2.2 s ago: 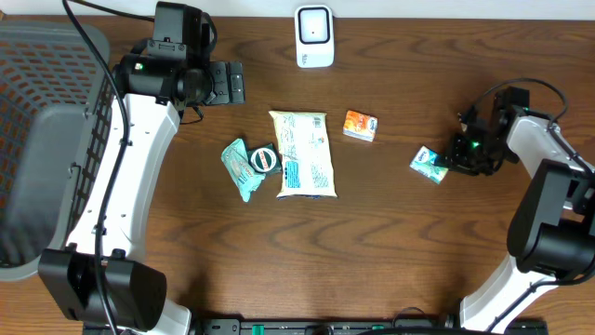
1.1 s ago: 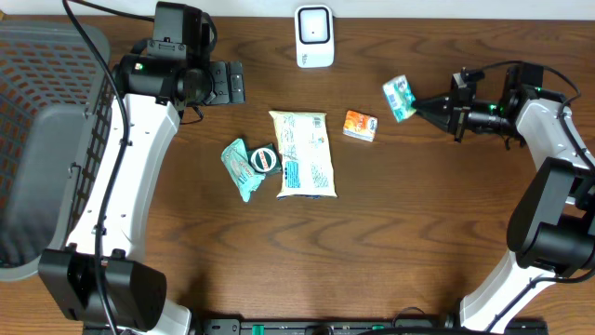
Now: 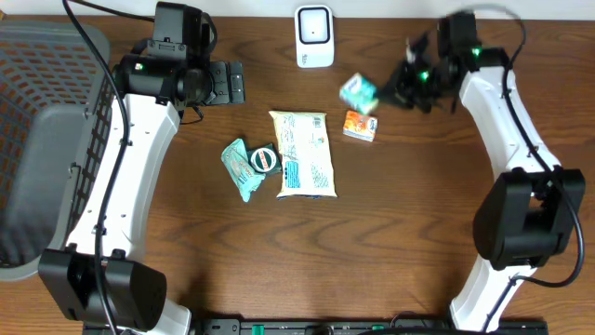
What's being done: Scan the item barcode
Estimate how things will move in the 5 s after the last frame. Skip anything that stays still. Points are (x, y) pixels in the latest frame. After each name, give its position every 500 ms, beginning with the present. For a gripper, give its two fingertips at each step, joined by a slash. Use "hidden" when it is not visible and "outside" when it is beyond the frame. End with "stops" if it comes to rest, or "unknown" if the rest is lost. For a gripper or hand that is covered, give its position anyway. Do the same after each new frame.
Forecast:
teal tissue pack: (359, 93) (336, 16) (312, 20) hidden (325, 93) (325, 93) (340, 96) (355, 99) (377, 105) (424, 121) (471, 137)
robot's right gripper: (377, 91)/(377, 91) (348, 15)/(348, 15) (331, 17)/(331, 17) (333, 23)/(333, 23) (372, 50)/(372, 50) (328, 75)/(330, 75) (319, 87)/(319, 87) (332, 94)/(332, 94) (399, 108)/(401, 109) (468, 132)/(477, 139) (457, 81)/(495, 102)

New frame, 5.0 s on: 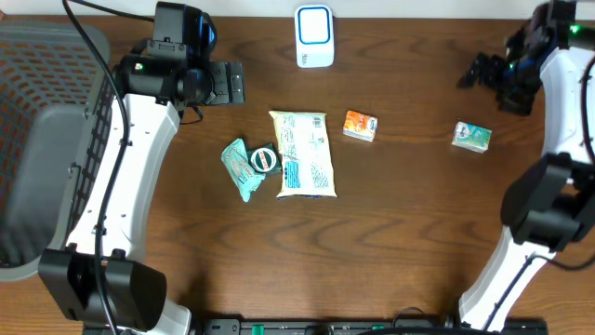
orange tissue pack: (360, 126) (360, 126) hidden hidden hidden hidden (382, 123) stops
robot's right gripper: (457, 81)/(495, 102) (365, 86)/(384, 90) (330, 116)/(333, 116) (337, 119)/(337, 119) (349, 142)/(349, 142) (372, 144)/(372, 144) (379, 134)/(387, 135) (349, 118)/(361, 120) (360, 133)/(371, 134) (377, 110)/(390, 112) (401, 117)/(410, 119)

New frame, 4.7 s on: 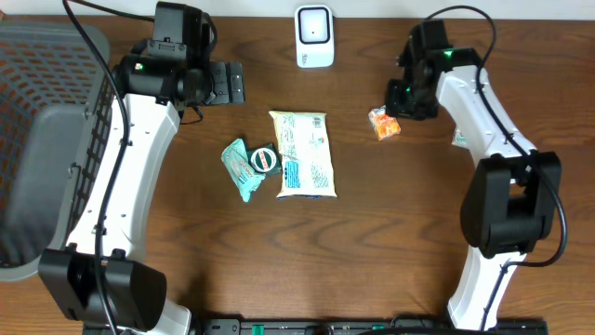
orange tissue pack: (384, 123) (382, 122) (380, 122) (386, 110) (391, 103) (390, 110) (386, 121) (382, 131) (382, 117) (385, 107) (361, 116)
robot's right gripper: (389, 110)/(400, 112) (398, 121)/(407, 123) (391, 126)/(391, 126) (391, 116)/(391, 116) (408, 108)/(408, 108) (407, 112)/(407, 112) (406, 115)/(406, 115) (398, 134)/(398, 134) (397, 123)/(397, 123) (398, 115)/(398, 115) (377, 115)/(377, 115)

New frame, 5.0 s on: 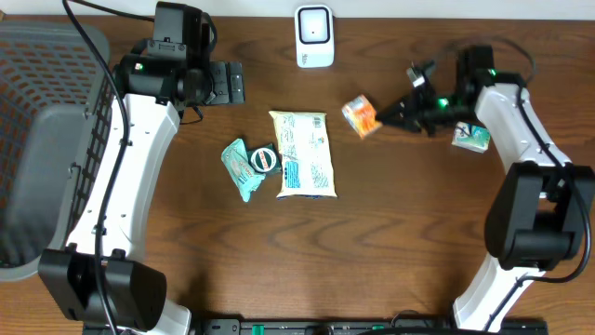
orange tissue pack: (361, 116) (337, 33) (326, 98) (335, 101) (335, 101) (334, 103) (333, 108) (335, 101) (332, 64) (325, 33) (311, 9)
robot's right gripper: (377, 115)/(377, 115) (352, 33)/(352, 33) (331, 33)/(331, 33) (333, 64)/(341, 63) (341, 80)/(357, 81) (336, 95)/(348, 96) (341, 107)/(345, 107) (348, 103)/(348, 103) (349, 48)/(349, 48) (331, 38)/(331, 38) (324, 8)/(324, 8)

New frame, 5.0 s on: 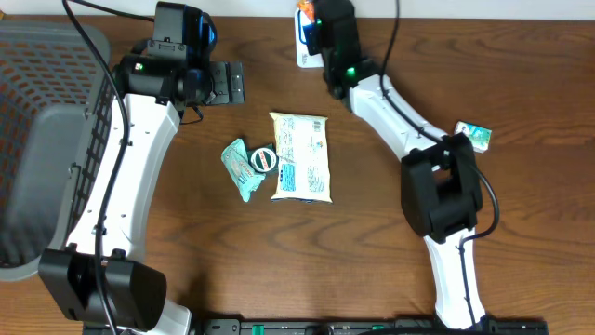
orange tissue pack: (311, 9) hidden (323, 28) (435, 84) (457, 137) (459, 159) (457, 172) stops
robot's right gripper: (324, 8)/(324, 8) (330, 12)/(330, 12) (339, 27)/(339, 27) (449, 81)/(449, 81) (473, 139)/(473, 139) (463, 147)/(476, 154) (459, 137)/(475, 146) (458, 115)/(476, 125) (421, 117)/(442, 123) (398, 121)/(420, 126) (375, 128)/(396, 131)

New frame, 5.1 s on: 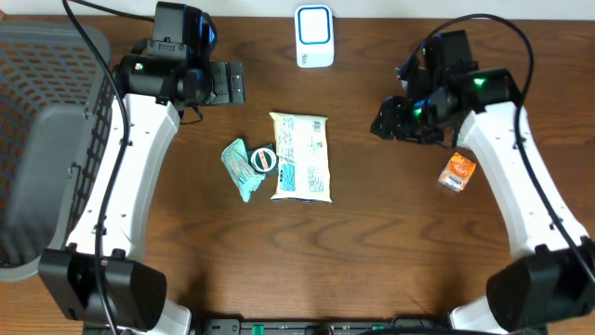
robot's right gripper: (373, 129)/(393, 132) (366, 132)/(387, 135) (347, 135)/(367, 136) (340, 137)/(360, 138) (336, 139)/(357, 139) (333, 138)/(354, 138) (321, 141)/(342, 139) (303, 149)/(324, 148) (306, 142)/(330, 145) (311, 156)/(311, 156) (337, 145)/(337, 145)

